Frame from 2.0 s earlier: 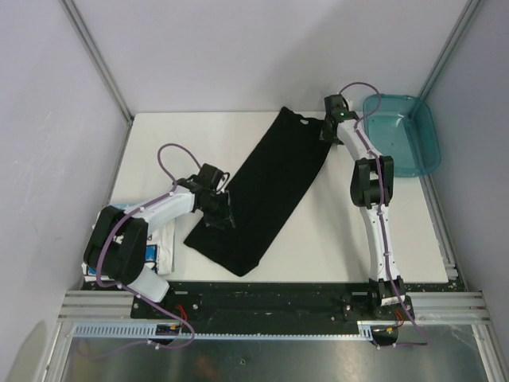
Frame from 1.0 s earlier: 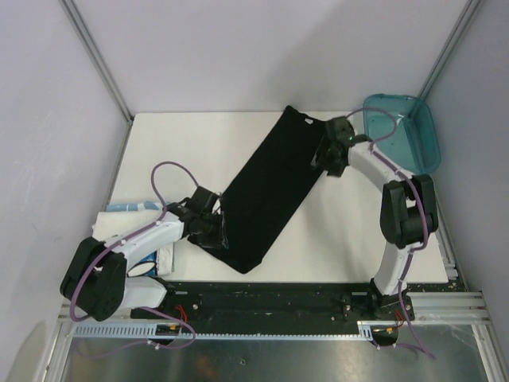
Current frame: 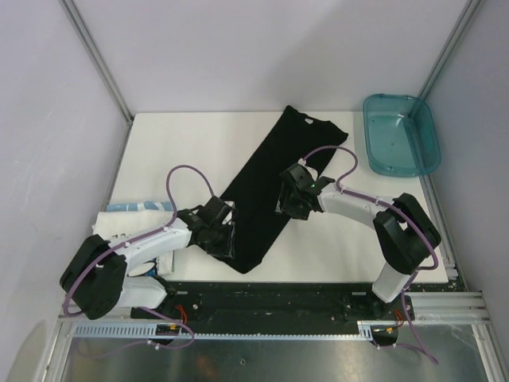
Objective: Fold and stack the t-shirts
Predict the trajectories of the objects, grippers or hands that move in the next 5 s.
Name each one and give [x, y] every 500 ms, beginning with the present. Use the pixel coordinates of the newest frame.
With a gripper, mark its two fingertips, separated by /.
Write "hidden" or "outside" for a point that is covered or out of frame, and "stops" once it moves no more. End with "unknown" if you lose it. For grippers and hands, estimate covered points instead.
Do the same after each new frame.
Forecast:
black t-shirt: [269, 190] [269, 190] [269, 190] [269, 190] [269, 190] [269, 190] [269, 190] [269, 190] [277, 193] [288, 196] [292, 199]
robot's left gripper: [226, 255]/[233, 256] [228, 258]/[234, 258] [232, 258]/[232, 258] [225, 254]/[225, 254] [222, 256]/[226, 256] [224, 242]/[230, 242] [217, 240]/[223, 239] [214, 239]/[221, 238] [203, 235]/[211, 233] [216, 257]/[224, 256] [228, 264]/[237, 263]
robot's right gripper: [278, 212]/[292, 216] [278, 215]/[292, 219] [280, 218]/[293, 223] [281, 218]/[292, 222] [284, 226]/[297, 231] [258, 263]/[271, 270] [249, 266]/[257, 273] [251, 274]/[251, 275] [269, 274]/[269, 274] [306, 280]/[306, 280] [312, 284]/[312, 284]

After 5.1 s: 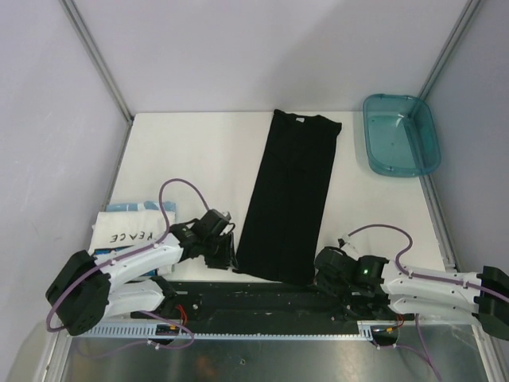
black t-shirt: [292, 199] [292, 200] [292, 201] [292, 201] [292, 202] [296, 182] [297, 175] stops
robot's left gripper: [229, 267]/[237, 267] [231, 268]/[237, 268] [233, 271]/[239, 271] [238, 271]/[238, 271] [241, 261]/[241, 261] [261, 199]/[261, 199] [268, 172]/[268, 172] [267, 168]/[267, 168] [267, 169]/[267, 169] [264, 167]/[270, 165] [266, 164]/[266, 164]
robot's right gripper: [310, 286]/[310, 286] [311, 289]/[311, 289] [311, 288]/[311, 288] [311, 286]/[311, 286] [305, 274]/[305, 274] [322, 217]/[322, 217] [324, 186]/[324, 186] [326, 181]/[326, 181] [327, 182]/[327, 182] [327, 178]/[332, 183] [317, 166]/[317, 166]

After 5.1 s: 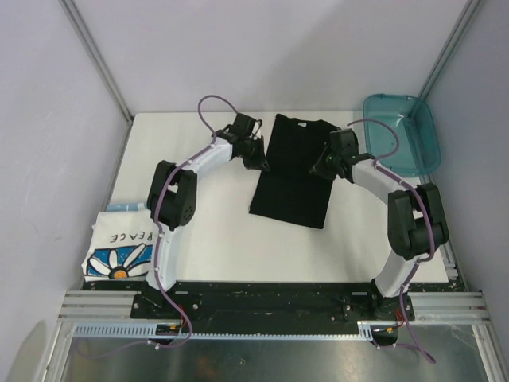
robot's left gripper: [269, 170]/[269, 170] [274, 172]/[274, 172] [269, 163]/[271, 162] [256, 165]/[264, 163] [251, 185]/[254, 185] [254, 210]/[256, 210] [249, 212]/[251, 211] [248, 206]/[250, 206] [243, 205]/[246, 204] [249, 214]/[255, 212] [252, 213]/[258, 211]
robot's right gripper: [312, 171]/[312, 171] [309, 173]/[309, 173] [314, 174]/[314, 174] [319, 172]/[319, 172] [310, 193]/[311, 194] [315, 223]/[315, 223] [323, 226]/[323, 226] [319, 223]/[325, 227] [319, 227]/[320, 228] [326, 226]/[326, 226] [328, 226]/[328, 226]

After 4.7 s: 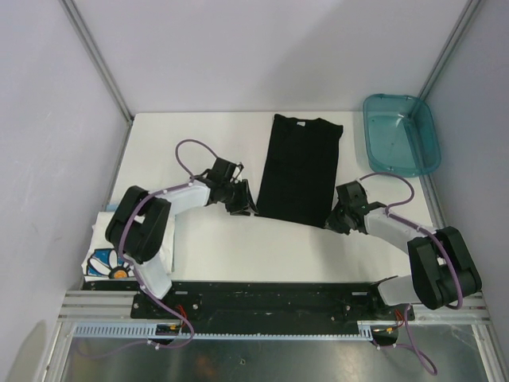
black t-shirt: [300, 171] [300, 171] [300, 171] [293, 180] [287, 196] [285, 207] [287, 198] [288, 188] [285, 176] [284, 167] [283, 163]
robot's left gripper: [251, 214]/[257, 212] [254, 213]/[260, 211] [257, 214]/[260, 213] [258, 217]/[258, 217] [243, 246]/[243, 246] [241, 262]/[241, 262] [248, 212]/[248, 212] [252, 162]/[252, 162] [250, 148]/[250, 148] [252, 137]/[253, 137] [248, 132]/[248, 132]
robot's right gripper: [327, 226]/[327, 226] [328, 226]/[328, 226] [329, 226]/[329, 226] [330, 228]/[330, 228] [320, 251]/[320, 251] [322, 273]/[322, 273] [331, 217]/[331, 217] [331, 164]/[331, 164] [318, 146]/[318, 146] [317, 141]/[318, 142] [316, 135]/[319, 137]

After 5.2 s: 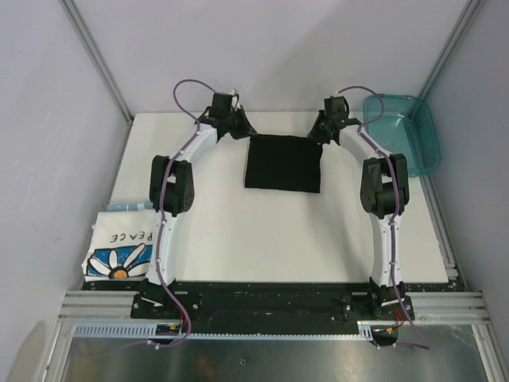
black t-shirt: [283, 163] [283, 164] [282, 164] [282, 164] [282, 164] [282, 164] [282, 164] [282, 164] [286, 168] [300, 182] [305, 187]
stack of folded t-shirts with white daisy-print top: [130, 242] [130, 242] [130, 242] [130, 242] [130, 242] [130, 242] [132, 239] [146, 226] [166, 210] [185, 196] [192, 191]
robot's left gripper: [257, 134]/[257, 134] [261, 143]/[261, 143] [252, 146]/[257, 142] [183, 166]/[194, 160] [163, 205]/[177, 201] [168, 207]/[176, 206] [175, 204]/[175, 204] [187, 192]/[187, 192] [208, 176]/[208, 176] [228, 165]/[228, 165] [232, 158]/[247, 155]
robot's right gripper: [309, 137]/[312, 138] [312, 140]/[315, 141] [313, 134]/[322, 139] [306, 137]/[316, 143] [297, 161]/[307, 167] [298, 163]/[308, 169] [308, 170]/[320, 177] [311, 181]/[318, 186] [318, 190]/[318, 190] [332, 209]/[332, 209] [334, 202]/[348, 211]

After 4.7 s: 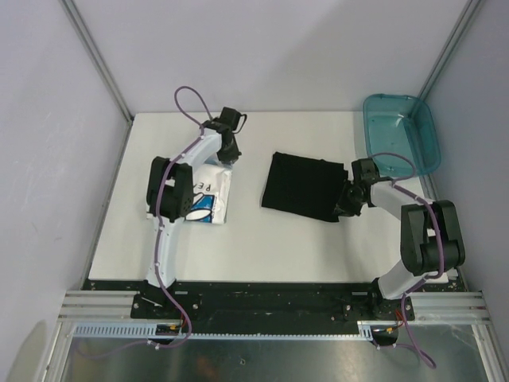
black t-shirt: [305, 187] [305, 187] [305, 187] [305, 187] [305, 187] [304, 187] [304, 187] [304, 185] [298, 177] [285, 166] [238, 168]
robot's left gripper: [231, 163]/[233, 162] [237, 158]/[252, 156] [245, 196]/[258, 195] [251, 202]/[264, 199] [254, 205]/[268, 202] [258, 209]/[270, 206] [264, 206]/[267, 205] [268, 198]/[268, 198] [269, 190]/[269, 190] [252, 174]/[252, 174] [193, 179]/[193, 179]
robot's right gripper: [334, 212]/[337, 213] [336, 192]/[351, 201] [338, 175]/[351, 183] [337, 168]/[348, 175] [339, 167]/[352, 174] [336, 167]/[347, 173] [335, 170]/[339, 172] [336, 165]/[336, 165] [326, 158]/[326, 158] [312, 139]/[312, 139] [264, 133]/[264, 133]

